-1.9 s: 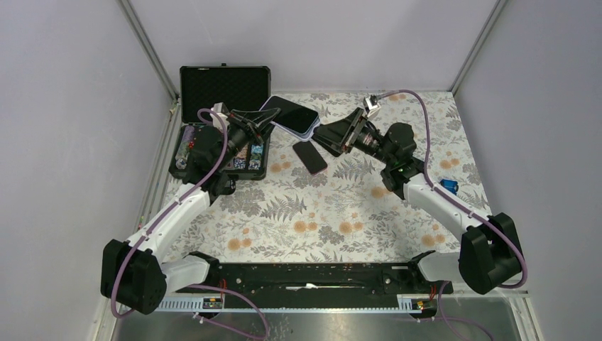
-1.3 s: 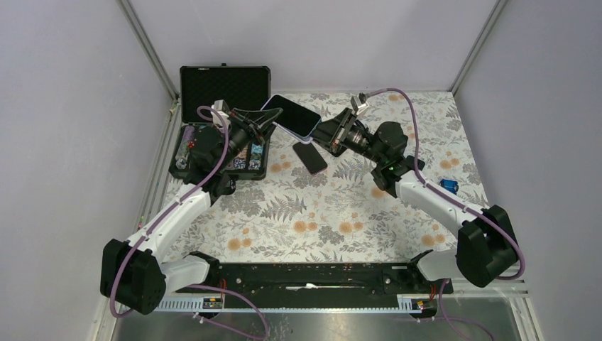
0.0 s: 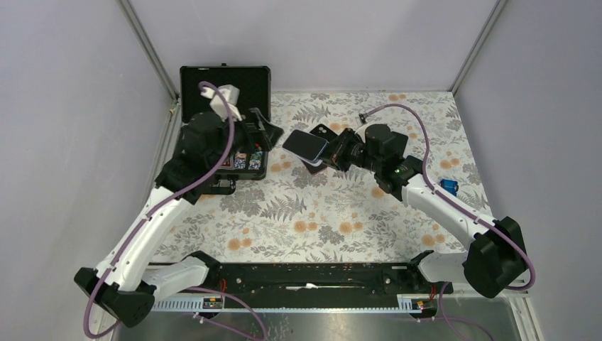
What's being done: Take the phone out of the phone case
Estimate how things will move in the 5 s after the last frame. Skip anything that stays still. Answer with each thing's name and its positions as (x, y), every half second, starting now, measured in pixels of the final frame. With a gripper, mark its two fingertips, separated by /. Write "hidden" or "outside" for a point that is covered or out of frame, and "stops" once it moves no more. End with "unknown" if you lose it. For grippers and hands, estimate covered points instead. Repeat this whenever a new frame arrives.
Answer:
black phone: (306, 145) (313, 156) (317, 162) (317, 162) (317, 162) (317, 162) (316, 161) (314, 159) hidden hidden hidden
lavender phone case: (306, 147) (314, 157) (318, 164) (318, 165) (318, 165) (318, 165) (317, 165) (316, 164) (307, 156) (298, 170) (291, 184)
robot's left gripper: (259, 131)/(282, 130) (299, 150)/(318, 165) (310, 161)/(322, 174) (311, 159)/(321, 170) (311, 162)/(319, 171) (313, 163)/(316, 166) (310, 156)/(313, 158) (307, 150)/(307, 150) (278, 124)/(279, 125) (247, 130)/(248, 131) (254, 158)/(255, 159)
robot's right gripper: (311, 153)/(312, 154) (315, 164)/(317, 166) (315, 168)/(317, 169) (315, 168)/(317, 170) (314, 167)/(315, 169) (313, 165)/(315, 167) (313, 164)/(315, 166) (314, 166)/(315, 168) (310, 160)/(311, 162) (301, 174)/(302, 175) (292, 186)/(295, 190)

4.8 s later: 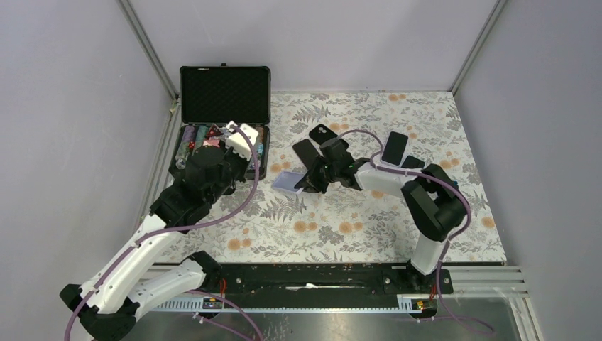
black phone: hidden hidden hidden (271, 196) (271, 200) (271, 205) stops
robot's left gripper: (249, 150)/(250, 150) (260, 171)/(261, 172) (272, 190)/(272, 191) (278, 195)/(278, 196) (283, 204)/(283, 206) (286, 212)/(286, 217) (286, 211)/(286, 228) (283, 179)/(297, 203) (267, 151)/(295, 164) (252, 155)/(282, 163) (253, 154)/(283, 163)
robot's right gripper: (296, 186)/(297, 188) (292, 185)/(309, 198) (329, 178)/(343, 193) (343, 177)/(354, 193) (345, 171)/(354, 188) (346, 169)/(353, 186) (348, 170)/(354, 187) (365, 155)/(384, 170) (382, 144)/(407, 156) (392, 178)/(417, 189) (392, 183)/(416, 194)

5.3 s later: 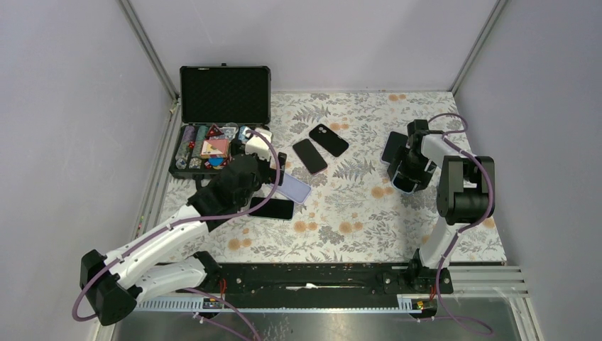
phone in light blue case: (408, 175) (400, 181) (391, 189) (378, 198) (375, 197) (374, 194) (370, 196) (359, 191) (336, 172) (328, 157) (328, 157)
robot's left gripper: (253, 152)/(282, 161) (251, 146)/(281, 154) (250, 147)/(280, 154) (256, 149)/(285, 156) (257, 148)/(286, 153) (252, 141)/(282, 144) (244, 140)/(273, 143) (245, 144)/(274, 146) (268, 154)/(292, 159) (292, 161)/(310, 169) (311, 164)/(321, 166)
robot's right gripper: (393, 180)/(415, 190) (392, 180)/(411, 190) (383, 186)/(401, 198) (358, 205)/(380, 218) (363, 197)/(387, 209) (363, 186)/(386, 195) (356, 193)/(380, 204) (352, 191)/(370, 203) (324, 163)/(332, 180) (320, 144)/(323, 164) (320, 150)/(324, 171)

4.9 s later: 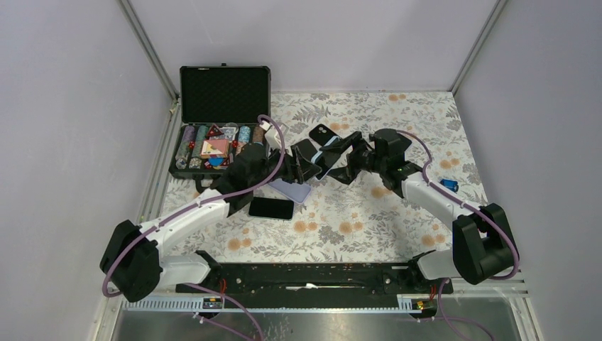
phone in light blue case: (328, 157) (329, 158) (331, 160) (327, 156) (321, 155) (323, 169) (318, 165) (313, 160) (308, 143) (304, 128) (302, 128)
robot's left gripper: (309, 165)/(321, 168) (320, 161)/(328, 162) (321, 163)/(322, 164) (314, 158)/(315, 158) (305, 153)/(306, 154) (305, 164)/(305, 165) (305, 166)/(305, 167) (287, 124)/(296, 136) (278, 114)/(282, 105) (292, 111)/(290, 103) (294, 114)/(293, 113)
robot's right gripper: (320, 150)/(324, 171) (321, 150)/(326, 171) (323, 151)/(329, 172) (330, 146)/(341, 165) (338, 135)/(353, 138) (330, 168)/(340, 160) (328, 173)/(328, 172) (318, 159)/(319, 159) (317, 131)/(317, 132) (309, 129)/(309, 130) (306, 129)/(306, 130)

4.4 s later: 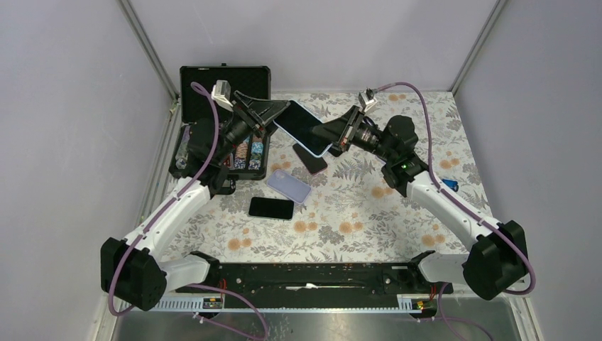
phone in light blue case: (304, 128) (302, 128) (300, 128) (293, 123) (286, 117) (284, 112) stops
robot's left gripper: (291, 111)/(289, 102) (294, 114)/(294, 112) (290, 114)/(290, 113) (275, 105)/(275, 103) (275, 103)/(274, 101) (275, 102)/(274, 100) (270, 93)/(268, 92) (273, 95)/(272, 94) (274, 96)/(273, 95) (272, 93)/(270, 91) (270, 91)/(269, 90)
robot's right gripper: (310, 129)/(310, 130) (306, 129)/(306, 130) (308, 127)/(310, 139) (311, 125)/(310, 130) (312, 122)/(311, 124) (309, 118)/(309, 118) (309, 113)/(309, 113) (319, 113)/(312, 119) (308, 115)/(306, 119) (308, 111)/(308, 111) (312, 112)/(304, 125)

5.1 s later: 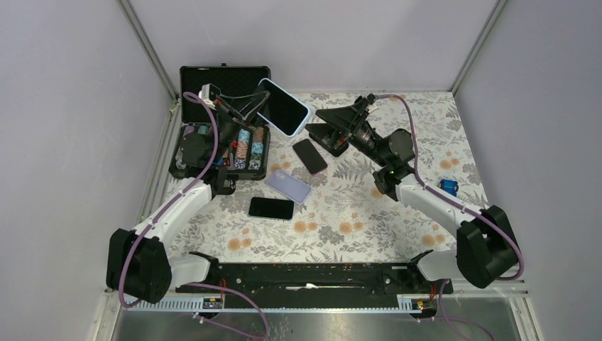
robot's left gripper: (271, 92)/(269, 91) (275, 100)/(274, 99) (274, 99)/(273, 98) (274, 97)/(273, 96) (272, 99)/(271, 98) (269, 100)/(268, 98) (269, 99)/(268, 98) (260, 88)/(258, 86) (260, 92)/(258, 90) (267, 103)/(265, 101) (264, 98)/(262, 96)
robot's right gripper: (316, 111)/(306, 124) (311, 112)/(307, 118) (306, 116)/(306, 116) (307, 113)/(303, 117) (307, 113)/(303, 117) (305, 115)/(304, 116) (306, 114)/(305, 116) (303, 117)/(303, 117) (307, 109)/(296, 123) (302, 111)/(298, 116) (299, 109)/(299, 109)

